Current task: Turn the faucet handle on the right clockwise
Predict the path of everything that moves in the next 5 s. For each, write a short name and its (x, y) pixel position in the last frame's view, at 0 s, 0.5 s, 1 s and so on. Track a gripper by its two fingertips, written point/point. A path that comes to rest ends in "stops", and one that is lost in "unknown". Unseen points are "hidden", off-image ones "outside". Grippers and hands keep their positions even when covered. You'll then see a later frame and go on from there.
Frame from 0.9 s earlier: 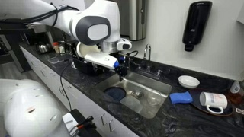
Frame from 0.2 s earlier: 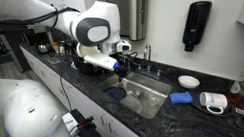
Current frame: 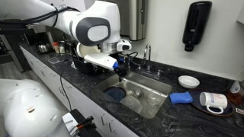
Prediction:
gripper: (121, 80)/(108, 76) (132, 77)/(122, 70) (143, 69)/(138, 60) (145, 70)/(141, 60) (152, 73)/(152, 63) (158, 72)/(162, 63) (160, 70)/(166, 62) (164, 71)/(170, 64) (163, 75)/(169, 69) (162, 75)/(168, 69) (161, 74)/(167, 69)

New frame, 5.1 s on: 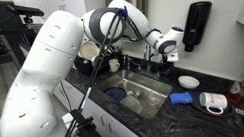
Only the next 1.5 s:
gripper: (160, 74)/(167, 69) (160, 78)/(167, 73) (156, 76)/(161, 72) (153, 75)/(158, 71)

